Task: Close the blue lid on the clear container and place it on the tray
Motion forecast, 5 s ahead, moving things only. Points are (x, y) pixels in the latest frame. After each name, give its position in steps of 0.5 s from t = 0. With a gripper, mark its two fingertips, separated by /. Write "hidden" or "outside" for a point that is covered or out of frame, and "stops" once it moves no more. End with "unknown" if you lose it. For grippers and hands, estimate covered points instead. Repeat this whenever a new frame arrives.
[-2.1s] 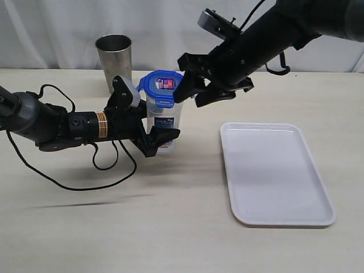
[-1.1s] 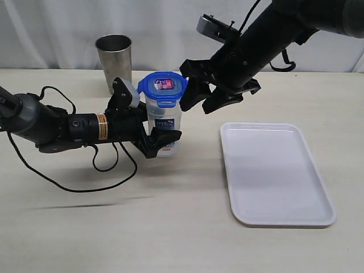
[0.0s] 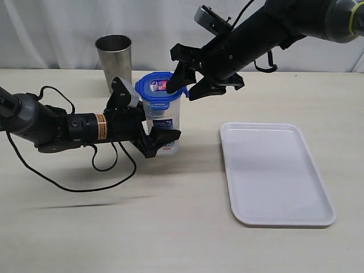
robot's right gripper: (165, 91)/(187, 99) (172, 90)/(194, 98) (176, 82)/(201, 91) (169, 79)/(187, 85) (169, 87)/(187, 92) (172, 92)/(191, 96) (171, 95)/(188, 99) (172, 92)/(187, 97) (172, 89)/(193, 94) (205, 65)/(207, 64) (187, 91)/(189, 90)

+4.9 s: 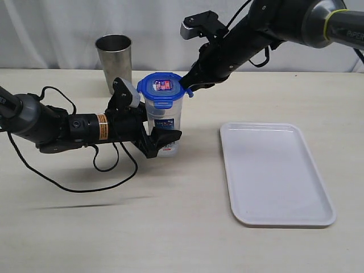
clear plastic container: (164, 120) (164, 120) (164, 120) (164, 120) (164, 120) (164, 120) (164, 120) (161, 118) (157, 116) stops
blue lid: (164, 87) (164, 87) (164, 87) (163, 86) (164, 86) (164, 86) (163, 86) (159, 85) (154, 83) (149, 82) (152, 84)
robot's left gripper: (166, 114)/(181, 134) (166, 114)/(181, 134) (166, 114)/(181, 134) (166, 114)/(181, 134) (166, 114)/(181, 134) (165, 114)/(181, 134) (165, 114)/(181, 134) (165, 113)/(180, 133) (161, 112)/(177, 130) stops
robot's right gripper: (187, 88)/(189, 87) (188, 87)/(190, 87) (191, 95)/(192, 94) (191, 93)/(193, 92) (201, 91)/(211, 87) (175, 84)/(190, 86) (171, 90)/(191, 93) (169, 90)/(183, 94) (162, 94)/(174, 99) (155, 96)/(165, 102) (158, 92)/(171, 100)

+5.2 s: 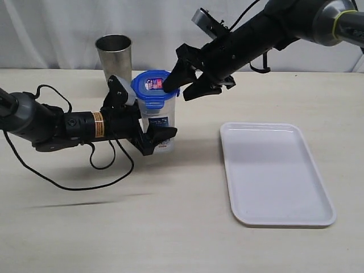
clear plastic container: (158, 117) (160, 119) (163, 120) (162, 120) (159, 119) (156, 117) (153, 116) (158, 119) (167, 131) (169, 143) (168, 142)
blue lid: (155, 85) (158, 86) (162, 87) (161, 87) (157, 86) (154, 84) (151, 83) (156, 88) (168, 116) (172, 144) (171, 143)
robot's left gripper: (162, 113)/(177, 133) (166, 115)/(181, 136) (166, 115)/(181, 136) (166, 115)/(181, 135) (163, 114)/(179, 133) (161, 113)/(177, 131) (159, 111)/(175, 128) (160, 110)/(175, 129) (180, 122)/(185, 154) (187, 132)/(184, 169) (187, 132)/(184, 169)
robot's right gripper: (162, 93)/(181, 101) (175, 84)/(194, 85) (161, 96)/(168, 77) (165, 109)/(170, 89) (161, 107)/(164, 88) (158, 114)/(160, 95) (158, 111)/(159, 92) (157, 112)/(160, 92) (151, 93)/(164, 64) (182, 113)/(197, 99) (178, 128)/(191, 114)

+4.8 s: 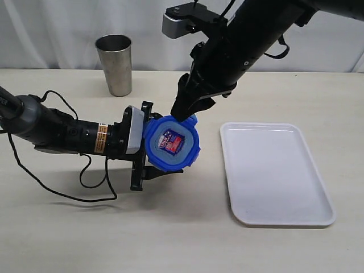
blue lid: (172, 143) (170, 143) (165, 147) (161, 148) (160, 146) (167, 136) (174, 136) (173, 137) (163, 139) (171, 137) (183, 127)
robot's left gripper: (187, 132)/(184, 169) (187, 132)/(184, 169) (187, 134)/(183, 171) (186, 133)/(182, 171) (185, 133)/(182, 171) (183, 131)/(182, 167) (183, 133)/(181, 170) (183, 134)/(181, 170) (182, 135)/(179, 172) (182, 132)/(180, 169) (169, 122)/(170, 156)
robot's right gripper: (174, 116)/(188, 104) (177, 122)/(190, 108) (167, 139)/(180, 129) (160, 144)/(173, 135) (161, 142)/(173, 134) (172, 123)/(191, 108) (175, 98)/(193, 83) (180, 123)/(190, 114) (173, 134)/(181, 128) (177, 128)/(185, 123) (217, 137)/(219, 136)

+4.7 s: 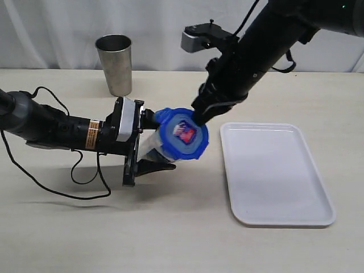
clear plastic container: (168, 142) (163, 133) (161, 129) (161, 129) (160, 129) (159, 128) (159, 128) (159, 129) (159, 130) (161, 136) (164, 138)
blue lid: (184, 133) (182, 121) (182, 117) (182, 117) (184, 117) (183, 117) (183, 118) (183, 119) (186, 123) (190, 132) (193, 135)
robot's left gripper: (180, 130)/(178, 166) (170, 122)/(171, 156) (165, 120)/(169, 152) (165, 120)/(169, 152) (165, 120)/(168, 152) (164, 120)/(168, 152) (162, 119)/(166, 151) (162, 120)/(166, 151) (162, 120)/(166, 152) (168, 132)/(168, 132) (158, 111)/(162, 137)
robot's right gripper: (191, 127)/(198, 122) (217, 125)/(223, 120) (167, 84)/(189, 82) (156, 93)/(181, 89) (154, 96)/(179, 97) (157, 100)/(175, 101) (157, 106)/(174, 105) (157, 106)/(174, 105) (162, 115)/(178, 112) (152, 104)/(166, 100) (206, 54)/(225, 50)

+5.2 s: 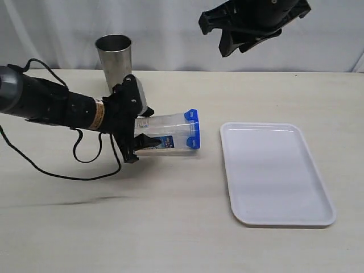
clear plastic container: (166, 133) (172, 134) (168, 132) (168, 132) (167, 132) (167, 133) (171, 131) (202, 112) (269, 123) (299, 142) (298, 142)
blue lid: (193, 129) (202, 130) (198, 126) (198, 126) (198, 127) (198, 127) (201, 122) (214, 89) (276, 94) (307, 116) (307, 115)
robot's left gripper: (154, 117)/(160, 145) (162, 118)/(168, 147) (153, 111)/(161, 151) (164, 116)/(171, 159) (168, 116)/(179, 156) (170, 117)/(181, 157) (170, 122)/(182, 150) (210, 105)/(222, 134) (269, 101)/(289, 131) (298, 131)/(319, 158) (295, 130)/(316, 156)
robot's right gripper: (222, 50)/(241, 47) (231, 43)/(249, 40) (227, 42)/(244, 39) (223, 54)/(240, 52) (223, 55)/(240, 52) (223, 55)/(240, 52) (223, 57)/(240, 54) (280, 24)/(295, 24) (310, 20)/(313, 20) (313, 12)/(316, 12) (312, 12)/(315, 13)

